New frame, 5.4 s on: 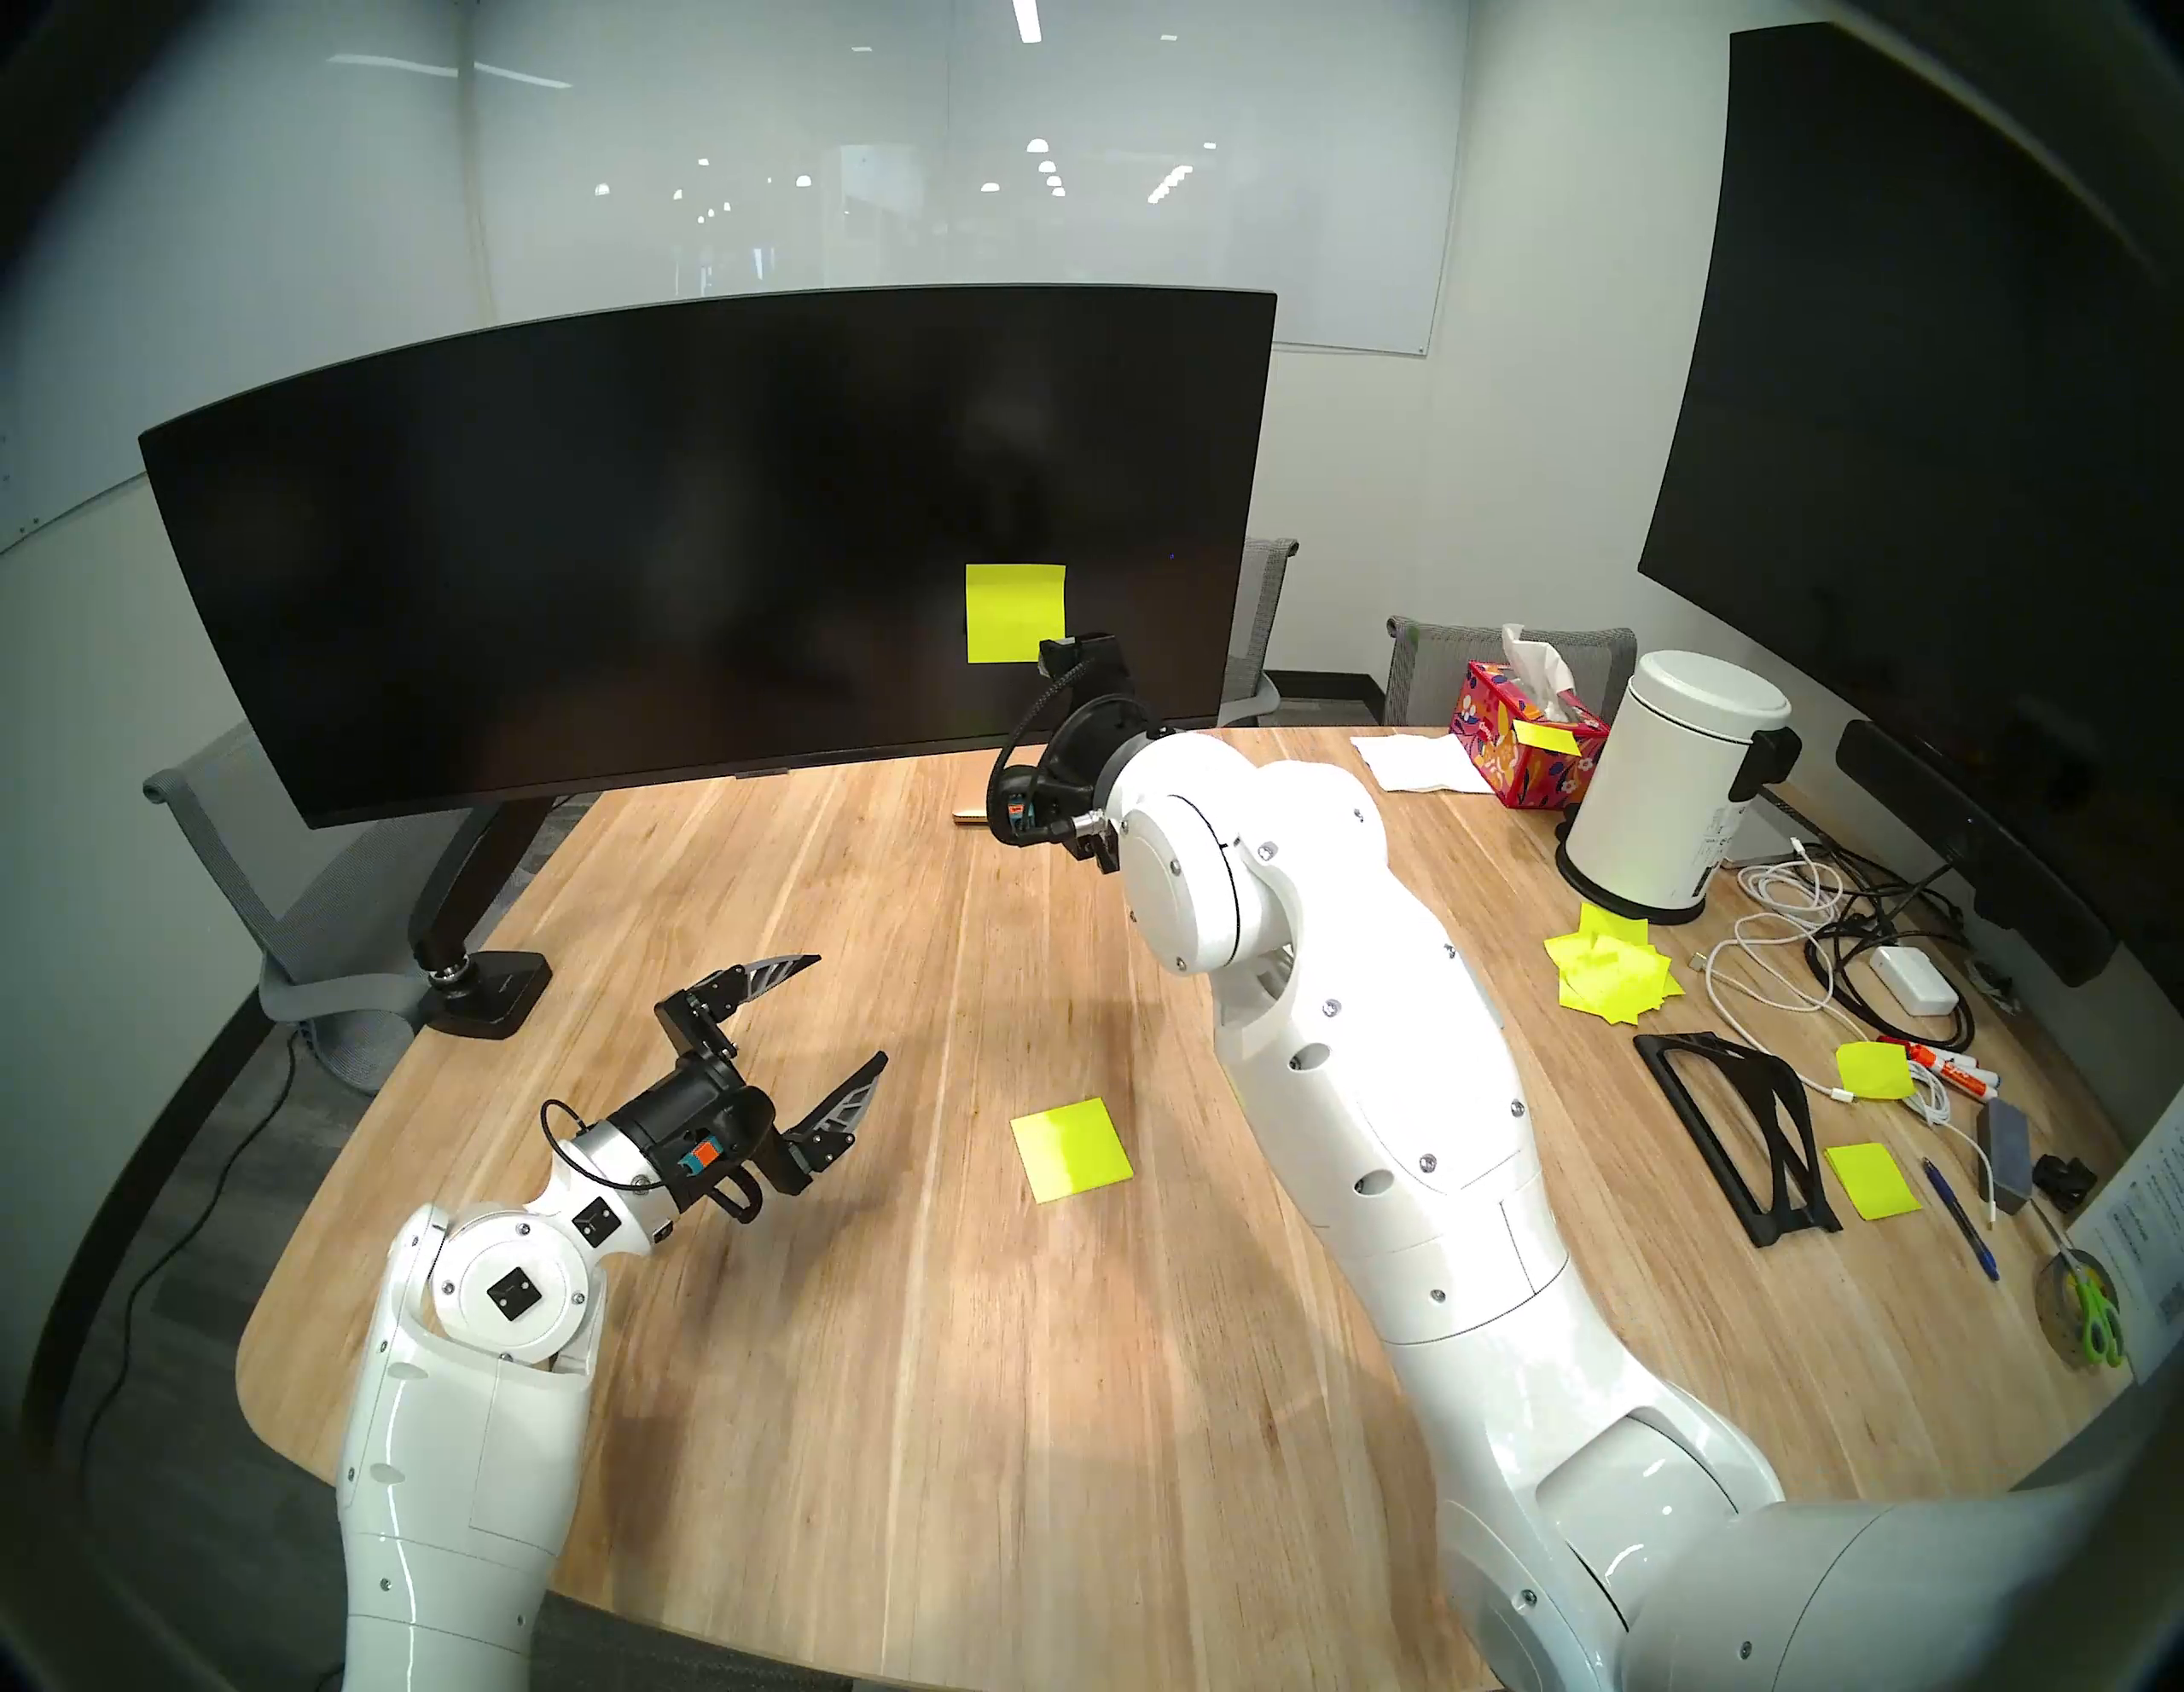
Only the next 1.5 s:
robot's right gripper: (1047, 659)/(1057, 767) (1067, 698)/(1069, 814) (1102, 726)/(1083, 851) (1106, 756)/(1084, 880)

